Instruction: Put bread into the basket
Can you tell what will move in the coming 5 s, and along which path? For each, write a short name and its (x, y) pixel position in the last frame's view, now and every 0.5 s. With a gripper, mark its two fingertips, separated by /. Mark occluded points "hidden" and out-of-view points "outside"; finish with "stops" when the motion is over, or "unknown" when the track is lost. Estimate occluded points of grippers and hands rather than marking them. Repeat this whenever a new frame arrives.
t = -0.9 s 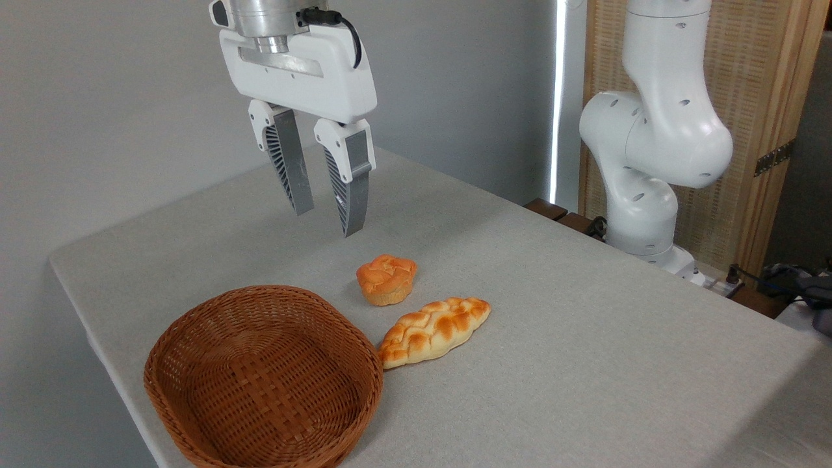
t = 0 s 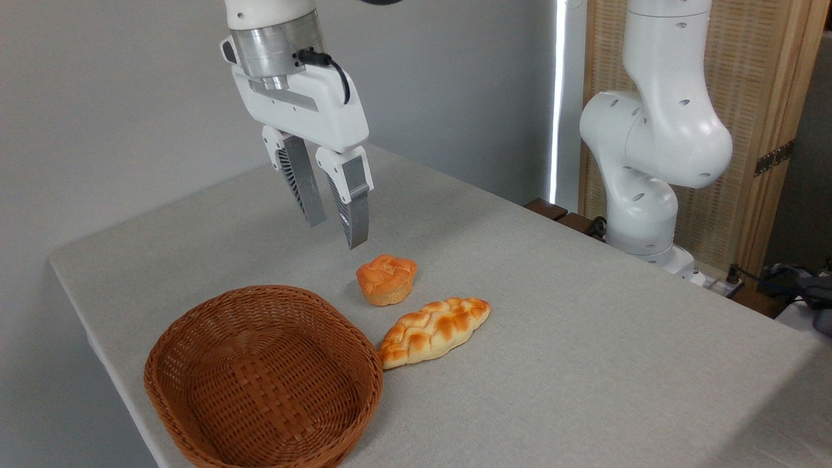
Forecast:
round orange bread roll: (386, 279) (386, 279) (386, 279) (387, 280) (388, 281) (375, 283) (306, 293) (252, 307) (257, 320) (276, 371) (276, 371)
robot gripper: (317, 224)/(358, 246) (356, 242)/(389, 265) (365, 259)/(395, 283) (369, 265)/(393, 285) (372, 269)/(390, 285) (359, 271)/(374, 284) (290, 278)/(306, 292) (237, 289)/(254, 307) (235, 287)/(254, 308) (237, 269)/(266, 303) (270, 225)/(309, 253)

